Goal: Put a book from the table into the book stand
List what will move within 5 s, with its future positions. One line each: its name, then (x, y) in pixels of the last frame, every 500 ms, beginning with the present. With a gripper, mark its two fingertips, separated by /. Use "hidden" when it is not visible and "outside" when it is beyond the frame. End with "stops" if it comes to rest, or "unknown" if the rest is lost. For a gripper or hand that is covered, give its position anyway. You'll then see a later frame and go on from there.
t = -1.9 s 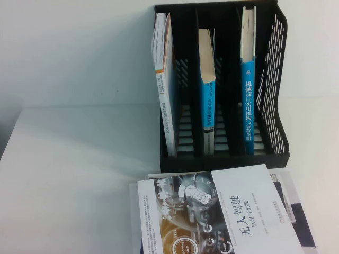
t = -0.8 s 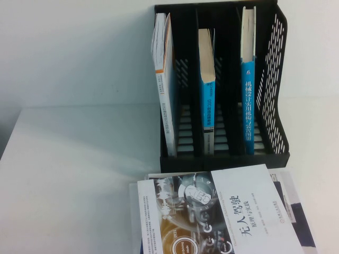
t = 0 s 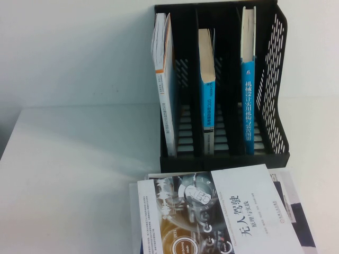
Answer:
robot's left gripper: outside outside outside outside outside outside outside (47, 192)/(47, 192) (72, 182)/(72, 182) (84, 187)/(84, 187) (79, 196)/(80, 195)
robot's right gripper: outside outside outside outside outside outside outside outside outside (314, 192)/(314, 192) (288, 205)/(288, 205)

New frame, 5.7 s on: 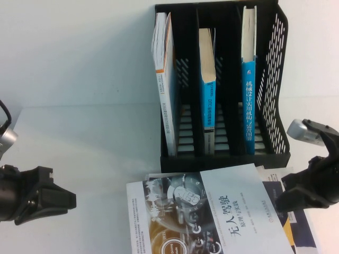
white book with brown steering wheel cover picture: (203, 219) (197, 220) (193, 220) (192, 220) (186, 220) (173, 222) (173, 222) (172, 222) (170, 221) (154, 196) (136, 146)
robot's left gripper: (73, 206)/(79, 201) (67, 218)/(74, 213) (67, 217)/(73, 213) (65, 218)/(72, 214) (63, 220)/(70, 216) (58, 230)/(77, 216) (90, 232)/(109, 210) (119, 235)/(130, 209) (132, 224)/(134, 221) (121, 197)/(123, 194) (106, 111)/(113, 108)
robot's right gripper: (277, 208)/(277, 208) (282, 211)/(282, 211) (275, 213)/(275, 213) (276, 204)/(276, 204) (257, 218)/(257, 218) (247, 221)/(247, 221) (248, 223)/(248, 223) (248, 224)/(248, 224) (248, 224)/(248, 224) (255, 207)/(255, 207) (264, 189)/(264, 189)

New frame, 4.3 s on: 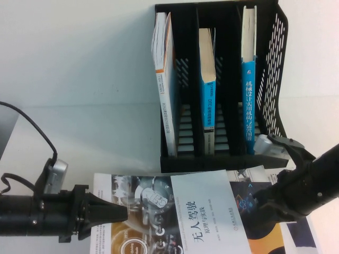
white book with brown steering wheel cover picture: (166, 220) (136, 160) (153, 141) (168, 131) (161, 118) (155, 106) (147, 101) (140, 100) (155, 88) (146, 75) (159, 80)
robot's left gripper: (128, 220)/(130, 216) (112, 138)/(116, 136) (138, 97)/(145, 95) (160, 105)/(167, 103) (142, 89)/(149, 88) (143, 79)/(151, 78) (124, 59)/(133, 57) (132, 76)/(139, 75) (147, 68)/(154, 67) (136, 51)/(143, 50) (165, 42)/(171, 42)
robot's right gripper: (251, 224)/(251, 224) (260, 191)/(260, 191) (266, 190)/(266, 190) (266, 198)/(266, 198) (267, 202)/(267, 202) (267, 202)/(267, 202) (267, 201)/(267, 201) stops

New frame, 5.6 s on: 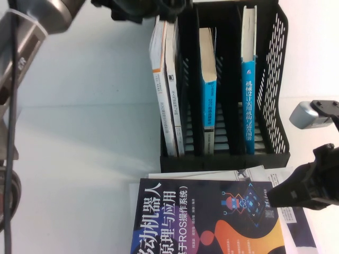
robot's left gripper: (147, 18)/(175, 16) outside (164, 94)/(165, 94) (152, 160)/(152, 160) (152, 161)/(152, 161) (45, 178)/(46, 178) outside outside stops
robot's right gripper: (269, 199)/(269, 199) (295, 188)/(295, 188) outside outside outside outside outside outside outside outside outside

